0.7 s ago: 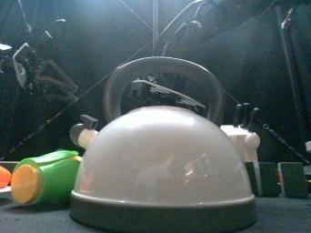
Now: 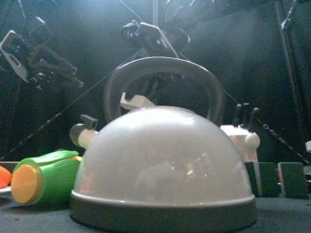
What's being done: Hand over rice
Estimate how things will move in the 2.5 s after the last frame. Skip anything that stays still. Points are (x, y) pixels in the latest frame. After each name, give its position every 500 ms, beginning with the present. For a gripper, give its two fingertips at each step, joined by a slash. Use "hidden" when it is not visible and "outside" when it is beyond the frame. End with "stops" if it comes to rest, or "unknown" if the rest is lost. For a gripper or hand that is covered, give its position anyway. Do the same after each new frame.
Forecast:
small white rice box: (138, 104) (121, 91) (120, 90) (119, 91) (119, 92) (117, 98)
left gripper: (76, 70)/(83, 85) (93, 71)/(100, 86) (109, 79)/(109, 92) (114, 84)/(111, 92) (114, 85)/(111, 92) (112, 90)/(110, 97)
right gripper: (136, 104)/(141, 107) (118, 91)/(124, 94) (117, 90)/(122, 93) (117, 90)/(122, 93) (116, 90)/(124, 94) (113, 88)/(130, 101)

